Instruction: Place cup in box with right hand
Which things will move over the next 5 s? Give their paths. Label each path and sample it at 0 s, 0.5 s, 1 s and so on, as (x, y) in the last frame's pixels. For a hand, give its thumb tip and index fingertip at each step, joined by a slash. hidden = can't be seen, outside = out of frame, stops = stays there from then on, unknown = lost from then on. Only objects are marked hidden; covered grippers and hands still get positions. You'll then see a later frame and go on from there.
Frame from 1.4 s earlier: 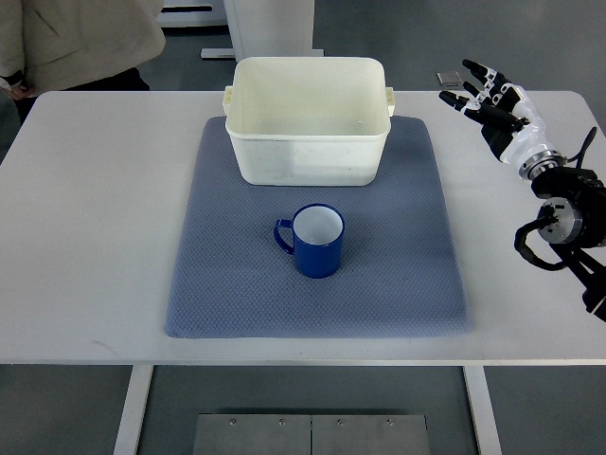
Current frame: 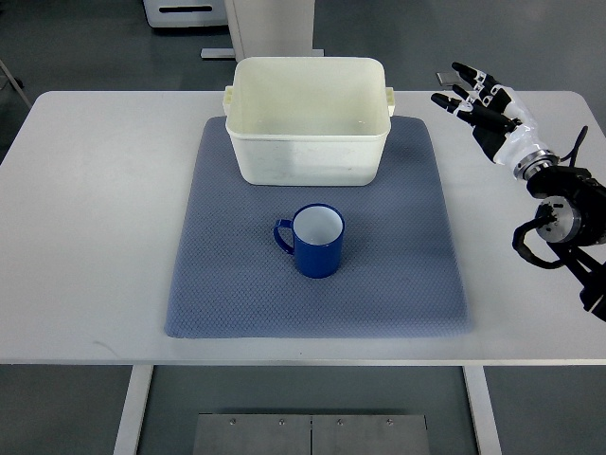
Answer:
right robot hand: (432, 97)/(453, 64) (428, 99)/(449, 66) (425, 100)/(445, 67) (389, 89)/(402, 42) (348, 114)/(353, 53) (302, 192)/(295, 115) (295, 226)/(288, 150) (298, 243)/(292, 171) (298, 252)/(293, 182) (297, 260)/(291, 196) (296, 267)/(287, 212)

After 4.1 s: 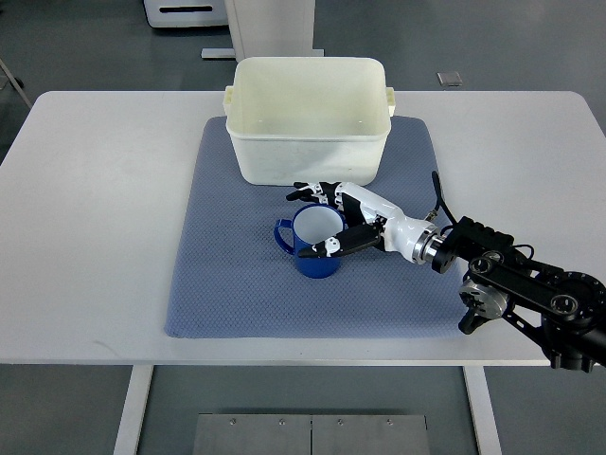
blue enamel cup: (315, 241) (314, 244) (313, 248) (317, 227) (331, 152) (341, 86) (343, 80) (340, 92) (336, 97) (342, 93) (343, 121)
right robot hand: (298, 254)/(294, 185) (297, 262)/(290, 200) (296, 269)/(286, 216) (298, 240)/(288, 193) (311, 161)/(301, 111) (317, 90)/(315, 43) (316, 81)/(324, 38) (311, 92)/(323, 53) (309, 98)/(320, 57) (312, 98)/(323, 53) (310, 100)/(324, 50)

